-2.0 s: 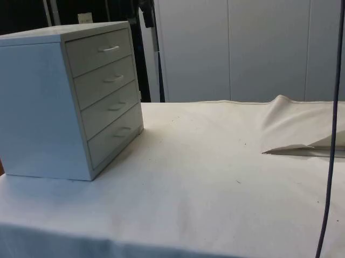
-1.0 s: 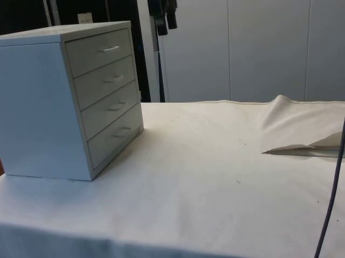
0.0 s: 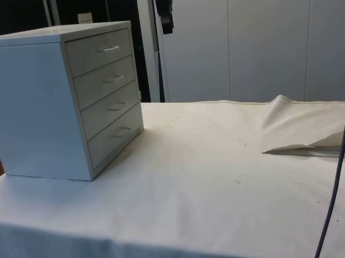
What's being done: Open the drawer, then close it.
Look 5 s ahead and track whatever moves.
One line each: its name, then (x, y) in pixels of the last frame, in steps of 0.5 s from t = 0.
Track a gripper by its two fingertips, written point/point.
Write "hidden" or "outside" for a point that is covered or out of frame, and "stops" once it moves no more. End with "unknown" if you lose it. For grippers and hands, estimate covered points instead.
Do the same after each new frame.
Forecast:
black two-finger gripper: (168, 33)/(170, 28) (170, 33)/(167, 28) (171, 33)/(164, 29) (172, 33)/(161, 30) (173, 33)/(158, 29) (173, 32)/(155, 29) (174, 32)/(153, 30) (175, 32)/(152, 31) (177, 33)/(150, 32) (177, 33)/(148, 32) (173, 37)/(142, 34)

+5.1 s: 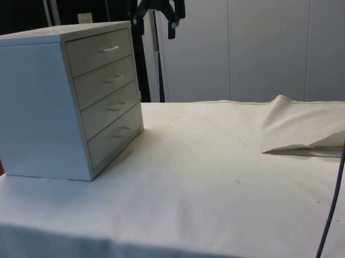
black two-finger gripper: (171, 38)/(140, 34) (165, 42)/(133, 35) (158, 46)/(126, 36) (148, 51)/(116, 38) (144, 57)/(112, 43) (140, 63)/(107, 48) (140, 65)/(107, 49) (140, 65)/(108, 49) (133, 64)/(113, 53) (126, 59)/(120, 56) (132, 53)/(127, 52)

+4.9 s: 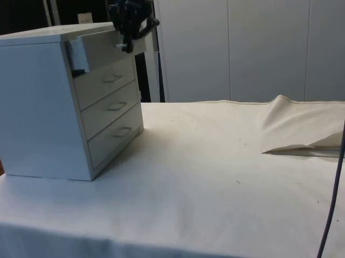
white drawer with handle: (105, 50) (109, 52) (114, 53) (116, 54) (120, 54) (124, 53) (129, 53) (130, 51) (131, 55) (133, 61) (134, 67)
black two-finger gripper: (129, 53)/(124, 51) (140, 55)/(135, 54) (151, 57)/(145, 55) (157, 57)/(152, 56) (166, 55)/(160, 54) (174, 53)/(168, 52) (185, 52)/(178, 52) (192, 53)/(180, 51) (201, 55)/(180, 51) (212, 57)/(180, 51) (221, 61)/(180, 53)

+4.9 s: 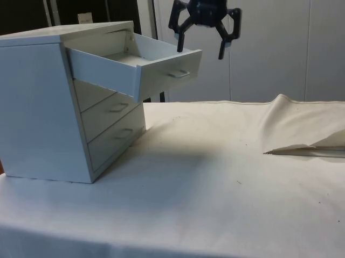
black two-finger gripper: (220, 59)/(180, 52) (221, 72)/(180, 65) (220, 82)/(181, 76) (208, 84)/(191, 81) (201, 85)/(197, 84) (199, 82)/(195, 82) (193, 77)/(189, 76) (186, 71)/(182, 70) (181, 67)/(177, 66) (179, 64)/(175, 63) (178, 64)/(175, 63)

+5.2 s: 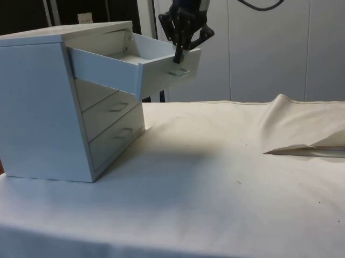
white drawer with handle: (134, 66) (130, 63) (123, 60) (118, 56) (113, 53) (108, 52) (103, 52) (100, 52) stops
black two-finger gripper: (178, 63)/(175, 62) (175, 59)/(171, 57) (164, 53)/(161, 52) (153, 46)/(149, 44) (141, 41)/(138, 40) (127, 41)/(124, 39) (115, 41)/(111, 39) (108, 40)/(104, 38) (114, 39)/(110, 37) (124, 40)/(116, 35) (133, 41)/(117, 31)

